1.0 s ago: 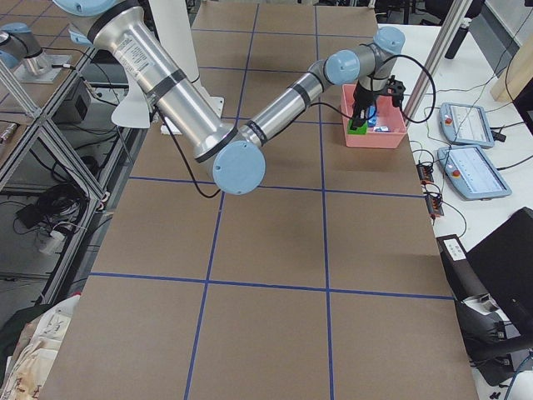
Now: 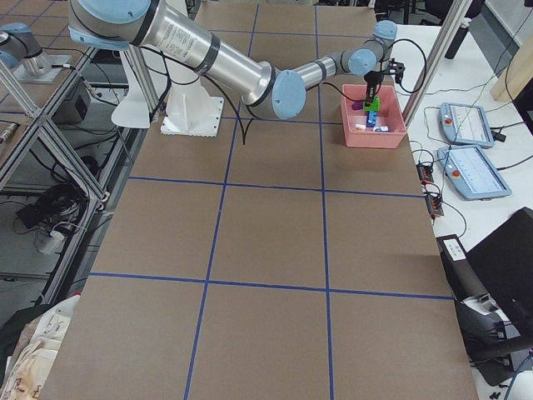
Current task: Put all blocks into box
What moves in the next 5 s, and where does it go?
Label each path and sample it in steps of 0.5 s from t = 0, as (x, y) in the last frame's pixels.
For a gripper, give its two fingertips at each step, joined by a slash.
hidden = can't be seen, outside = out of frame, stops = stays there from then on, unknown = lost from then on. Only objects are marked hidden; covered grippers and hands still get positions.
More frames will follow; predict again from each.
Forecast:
green block: (371, 104) (362, 103) (358, 105) (355, 109) (352, 112) stops
robot's left gripper: outside/(294, 0) outside/(294, 0) outside/(294, 1) outside/(291, 3) outside/(288, 0) outside outside outside outside stops
robot's right gripper: (367, 101)/(367, 106) (359, 100)/(358, 105) (352, 97)/(349, 107) (352, 90)/(349, 104) (358, 92)/(356, 106) (356, 127)/(358, 145) (330, 188)/(337, 211) (286, 245)/(293, 272) (264, 261)/(269, 290) stops

